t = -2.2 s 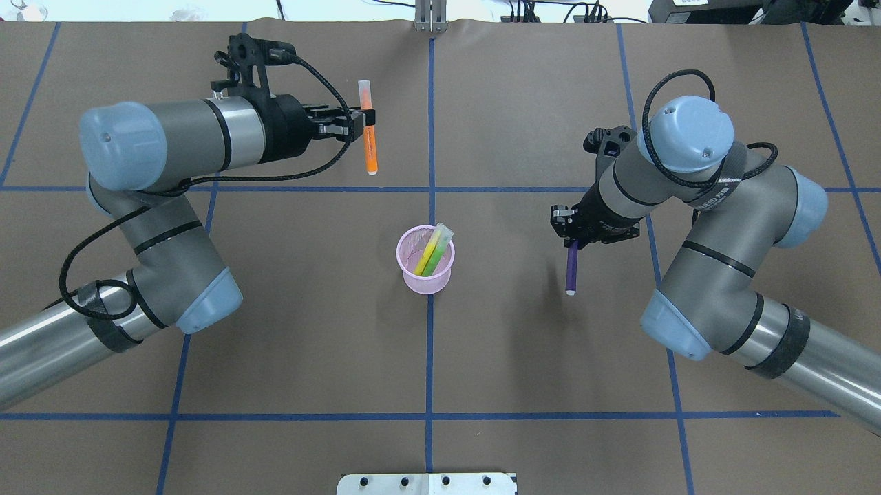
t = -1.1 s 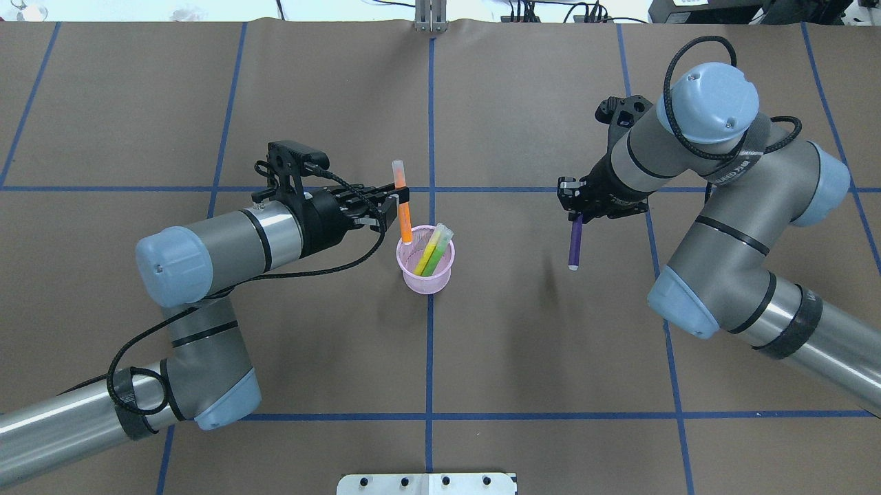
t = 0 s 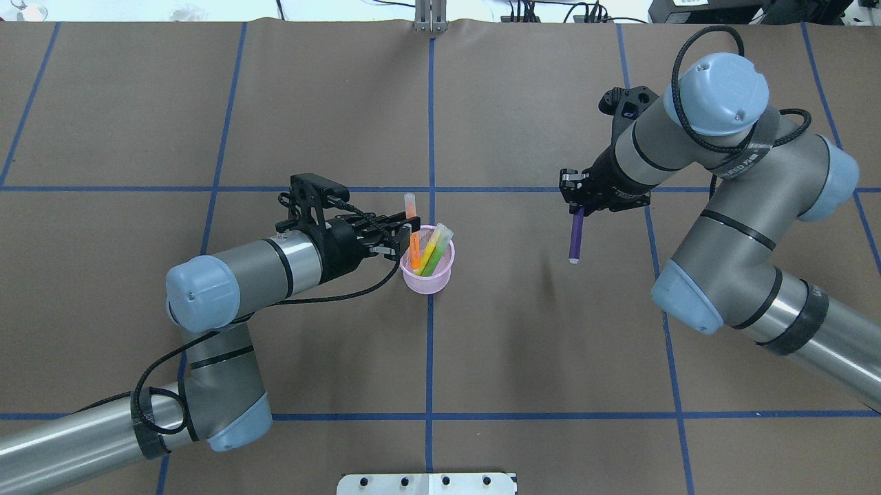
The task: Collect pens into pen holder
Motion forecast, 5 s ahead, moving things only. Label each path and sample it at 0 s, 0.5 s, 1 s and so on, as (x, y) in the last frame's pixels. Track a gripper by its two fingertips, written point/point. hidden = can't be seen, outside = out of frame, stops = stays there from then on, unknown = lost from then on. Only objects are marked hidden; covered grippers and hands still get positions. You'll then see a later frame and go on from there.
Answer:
orange highlighter pen: (413, 232) (423, 249) stops
purple highlighter pen: (577, 223) (564, 194) (538, 153) (498, 131) (463, 165) (432, 196) (429, 206) (426, 222) (421, 224) (416, 236) (414, 252)
robot's left gripper: (412, 218)/(420, 222) (401, 209)/(439, 224) (373, 179)/(414, 188) (287, 145)/(330, 143) (209, 117)/(255, 109) (182, 106)/(228, 99) (178, 109)/(225, 101) (174, 113)/(221, 107) stops
robot's right gripper: (571, 210)/(580, 212) (563, 186)/(573, 188) (531, 137)/(541, 137) (489, 117)/(499, 117) (435, 161)/(445, 159) (424, 187)/(434, 184) (421, 196)/(431, 193) (417, 212)/(426, 209) (415, 216)/(425, 213) (396, 210)/(412, 206) (379, 216)/(428, 201)

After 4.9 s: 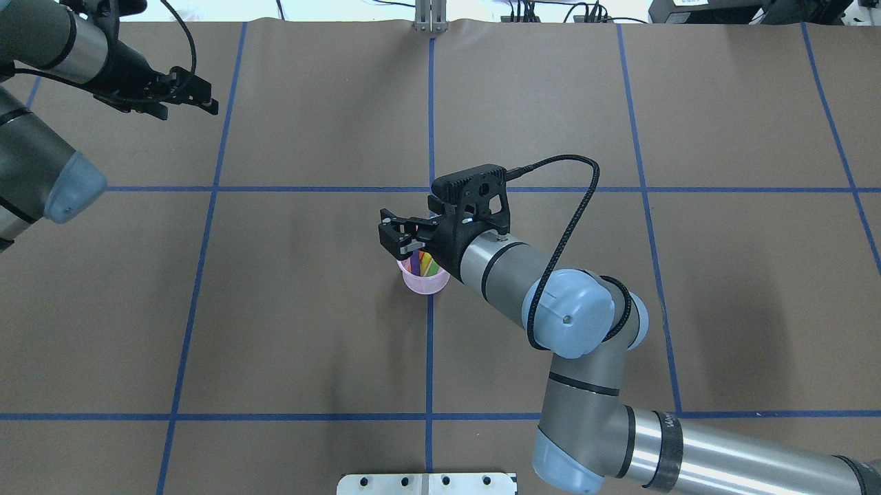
robot's left gripper: (171, 115)/(217, 111) (160, 103)/(207, 99) (86, 86)/(138, 90) outside/(9, 84) outside outside outside outside stops
robot's right gripper: (383, 214)/(424, 202) (382, 212)/(438, 195) (459, 197)/(518, 190) (606, 172)/(663, 171) (754, 188)/(812, 181) (814, 185)/(875, 182) (870, 178)/outside outside outside outside outside

